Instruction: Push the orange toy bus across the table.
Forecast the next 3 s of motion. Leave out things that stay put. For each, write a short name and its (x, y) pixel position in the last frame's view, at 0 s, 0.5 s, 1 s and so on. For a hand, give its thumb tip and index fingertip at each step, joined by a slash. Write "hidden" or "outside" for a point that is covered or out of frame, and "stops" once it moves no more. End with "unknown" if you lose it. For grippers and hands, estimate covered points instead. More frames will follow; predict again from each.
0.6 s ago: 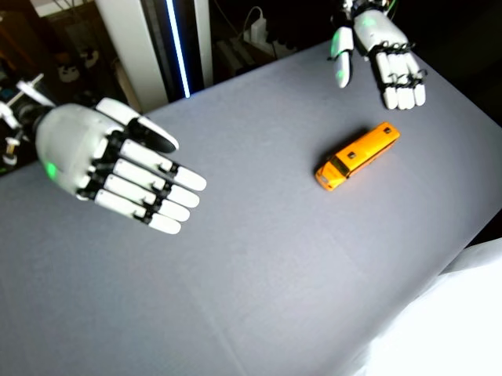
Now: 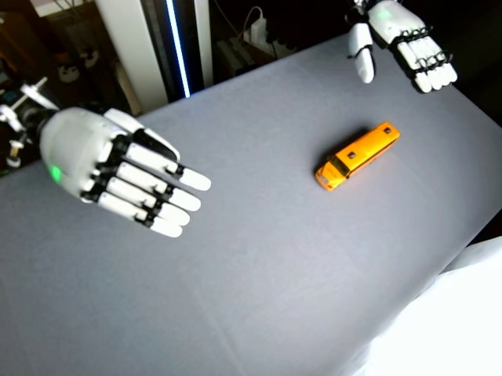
orange toy bus: (358, 156) (358, 156) (358, 156) (351, 160) (329, 176) (302, 195) (276, 213)
left robot hand: (178, 159)/(209, 185) (179, 159)/(211, 183) (180, 159)/(213, 182) (180, 159)/(213, 182) (179, 154)/(214, 176) (176, 139)/(216, 157) (172, 124)/(218, 139)
right robot hand: (368, 81)/(426, 90) (372, 94)/(422, 107) (368, 106)/(412, 122) (348, 115)/(388, 132) (336, 111)/(377, 128) (344, 82)/(397, 92) (351, 53)/(416, 55)

